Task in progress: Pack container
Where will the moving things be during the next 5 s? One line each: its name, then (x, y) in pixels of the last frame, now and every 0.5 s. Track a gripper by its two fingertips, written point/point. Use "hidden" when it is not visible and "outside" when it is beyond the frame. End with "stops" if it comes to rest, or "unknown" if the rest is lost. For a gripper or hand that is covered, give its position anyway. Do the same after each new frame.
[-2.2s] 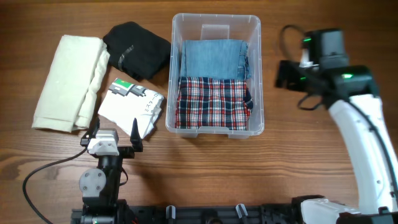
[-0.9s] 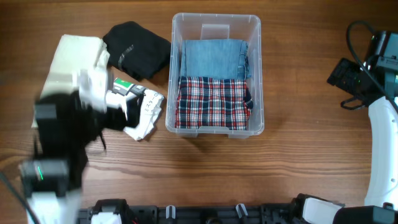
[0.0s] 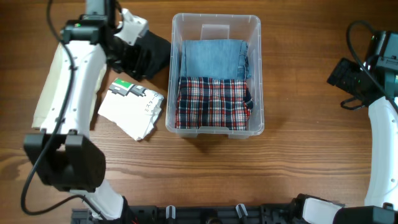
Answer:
black folded garment: (137, 50) (137, 50) (137, 50) (137, 50) (137, 50) (142, 42) (146, 34) (151, 26) (172, 32) (192, 39) (213, 45)
robot's left gripper: (126, 53)/(153, 65) (135, 51)/(159, 67) (141, 54)/(161, 69) (144, 62)/(161, 75) (145, 63)/(157, 73) (150, 67)/(151, 68) (141, 43)/(142, 44) (160, 16)/(161, 17) (222, 30)/(223, 31) (217, 46)/(218, 46) (221, 48)/(222, 48)

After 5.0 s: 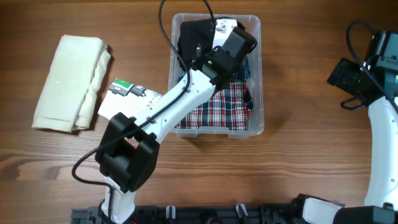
black folded garment: (213, 45) (215, 48) (216, 49) (216, 49) (216, 49) (216, 50) stops
robot's left gripper: (221, 48)/(222, 48) (217, 54)/(236, 54) (218, 42)/(244, 41) (242, 42)/(242, 42) (243, 24)/(243, 24) (239, 53)/(239, 53) (237, 46)/(237, 46) (235, 66)/(235, 66) (246, 32)/(248, 32) (237, 44)/(240, 44) (152, 44)/(153, 44)

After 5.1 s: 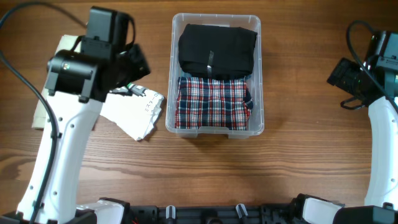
white printed t-shirt: (132, 108) (132, 108) (132, 108) (132, 108) (133, 107) (123, 109) (143, 85) (200, 87) (221, 97) (227, 101) (223, 102)
robot's left gripper: (136, 66)/(138, 65) (102, 115)/(124, 94) (116, 137)/(135, 114) (122, 138)/(135, 116) (130, 125)/(130, 124) (122, 110)/(122, 110) (134, 78)/(134, 77) (208, 83)/(209, 83) (228, 101)/(228, 101) (231, 104)/(232, 104) (189, 103)/(209, 107)

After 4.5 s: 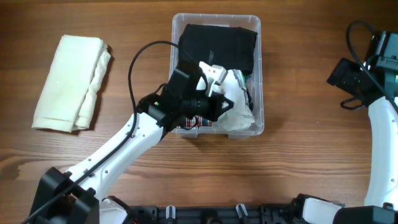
robot's left gripper: (231, 104)/(232, 104) (189, 103)/(209, 107) (188, 85)/(200, 87) (208, 108)/(208, 108) (209, 106)/(209, 106) (218, 122)/(218, 122) (218, 109)/(220, 109) (229, 83)/(235, 84) (227, 90)/(233, 90) (128, 62)/(157, 58) (59, 70)/(93, 57)

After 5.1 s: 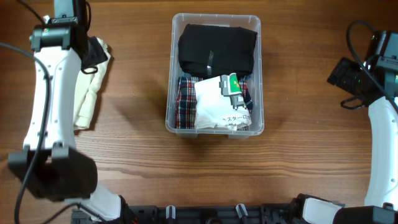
cream folded cloth: (71, 83) (71, 83) (72, 83) (72, 82) (75, 76) (88, 52) (143, 44) (222, 46) (242, 48) (258, 44) (264, 48)
robot's left gripper: (58, 70)/(92, 58) (78, 72)/(109, 69) (84, 84)/(111, 83) (95, 84)/(98, 84) (95, 76)/(95, 76) (87, 50)/(87, 50) (115, 4)/(115, 4) (211, 6)/(211, 5) (230, 16)/(230, 16) (253, 16)/(253, 16) (265, 26)/(265, 26)

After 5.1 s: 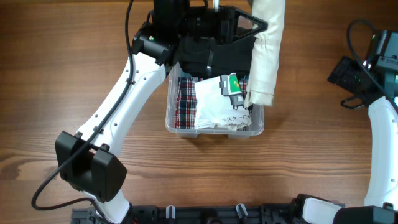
cream folded cloth: (265, 49) (233, 42) (210, 47) (187, 53) (184, 52) (185, 55) (184, 59) (200, 65) (213, 67) stops
robot's left gripper: (265, 26)/(265, 26) (229, 19)/(229, 19) (186, 30)/(187, 30) (177, 51)/(177, 51) (183, 52)/(183, 52) (187, 49)/(187, 49) (190, 55)/(190, 55) (210, 55)/(211, 55) (219, 56)/(247, 57) (217, 55)/(243, 55) (242, 20)/(242, 20)

